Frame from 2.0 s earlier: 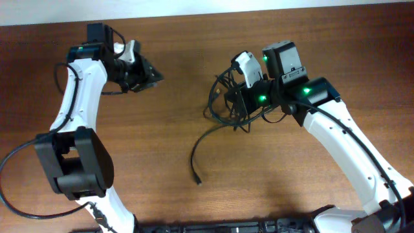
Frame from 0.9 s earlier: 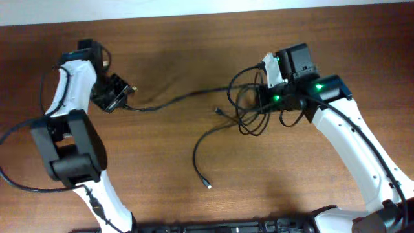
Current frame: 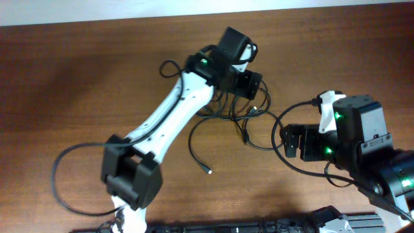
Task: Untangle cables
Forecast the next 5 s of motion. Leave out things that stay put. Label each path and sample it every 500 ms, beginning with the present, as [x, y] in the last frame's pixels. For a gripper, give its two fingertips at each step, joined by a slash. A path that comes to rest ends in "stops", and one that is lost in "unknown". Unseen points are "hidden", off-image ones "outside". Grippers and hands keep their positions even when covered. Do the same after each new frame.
black cable 1: [233, 129] [233, 129] [232, 129] [233, 129] [233, 129] [233, 129] [230, 131] [249, 138] [254, 141] [256, 143] [259, 146]
black cable 2: [233, 104] [234, 104] [233, 103] [230, 100] [222, 97] [218, 97] [213, 104] [222, 112] [221, 116] [219, 120] [217, 123]
black cable 3: [223, 102] [223, 102] [220, 101] [214, 99] [205, 96] [199, 94] [194, 97] [205, 111] [212, 115] [217, 117] [223, 120]
robot's left gripper: [230, 78]/[256, 87] [244, 86]/[244, 86] [229, 80]/[229, 80] [227, 86]/[227, 86] [201, 78]/[201, 78] [201, 81]/[201, 81] [187, 66]/[187, 66] [189, 88]/[189, 88] [188, 113]/[188, 113] [168, 99]/[194, 94] [175, 92]/[200, 91]
robot's right gripper: [282, 131]/[317, 130] [278, 153]/[312, 153] [262, 131]/[293, 132] [286, 133]/[321, 130] [280, 131]/[314, 126] [232, 109]/[252, 114] [205, 117]/[225, 113] [242, 74]/[254, 74] [266, 60]/[266, 60] [262, 66]/[262, 66] [232, 160]/[260, 159]

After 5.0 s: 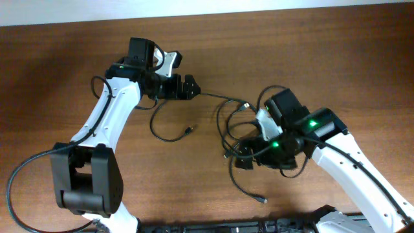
black cable 1: [259, 146] [272, 149] [277, 143] [275, 136] [265, 129] [252, 126] [251, 125] [253, 120] [259, 100] [387, 107] [389, 133]
black cable 2: [217, 123] [223, 133] [223, 133] [223, 128] [220, 121] [208, 118] [208, 118] [208, 117] [206, 111] stops
black cable 3: [223, 120] [243, 129] [243, 129] [236, 124] [224, 115] [213, 110] [213, 110] [212, 109] [204, 104] [184, 107] [188, 107]
robot's left gripper: [175, 92]/[200, 91] [150, 88]/[172, 78] [176, 95]/[201, 90] [269, 111]/[286, 133] [202, 98]/[202, 98] [196, 99]/[196, 99] [196, 99]/[196, 99] [196, 99]/[196, 99] [175, 99]/[175, 99] [138, 103]/[138, 103] [172, 96]/[172, 96]
robot's right gripper: [232, 160]/[260, 159] [193, 109]/[215, 107] [268, 135]/[297, 158] [353, 117]/[375, 147] [285, 98]/[312, 113] [248, 114]/[260, 124] [248, 111]/[257, 116] [252, 114]/[259, 119] [282, 94]/[282, 94] outside [410, 92]/outside

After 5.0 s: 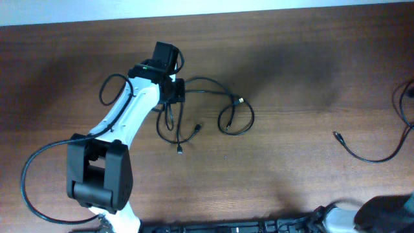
black cable 2: [207, 113] [207, 113] [205, 115] [201, 121] [201, 125] [199, 127] [246, 107] [369, 55] [362, 63] [369, 63] [370, 63]
black cable 3: [188, 107] [188, 108] [184, 104] [175, 100] [177, 121] [174, 122] [169, 124] [162, 126] [180, 123] [197, 113] [196, 112]
robot's left gripper: [172, 96]/[172, 96] [187, 102]/[187, 102] [172, 100]/[172, 100] [160, 63]/[160, 63] [168, 112]/[168, 112] [162, 110]/[162, 110] [162, 110]/[162, 110] [114, 134]/[114, 134] [182, 101]/[182, 101] [203, 95]/[226, 90] [127, 106]/[153, 85]
robot's right gripper: [410, 92]/outside [268, 126]/[291, 137] [216, 122]/[241, 117] [222, 111]/[249, 102] [199, 109]/[212, 95] [186, 111]/[196, 98] [200, 99]/[200, 99] outside [397, 20]/[397, 20] [376, 25]/[410, 41] [205, 117]/[229, 108]

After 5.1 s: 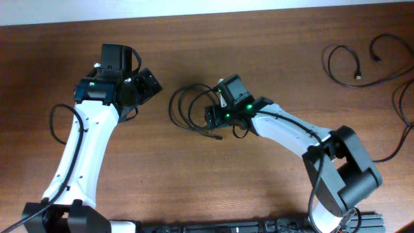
black cable 3: [195, 111] [243, 71] [275, 44] stops
robot's right gripper: [206, 117]/[228, 112] [245, 75]/[246, 75] [277, 52]/[300, 59] [349, 114]/[393, 130] [350, 119]/[393, 135] [351, 182]/[400, 185] [327, 134]/[367, 136] [299, 123]/[331, 119] [298, 126]/[330, 125] stops

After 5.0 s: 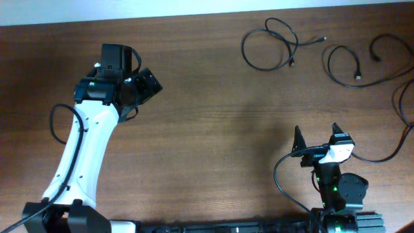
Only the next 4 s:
robot's left gripper: [128, 106]/[154, 86] [78, 161]/[114, 142] [67, 226]/[101, 206] [89, 148]/[120, 136] [110, 139]/[145, 137] stops

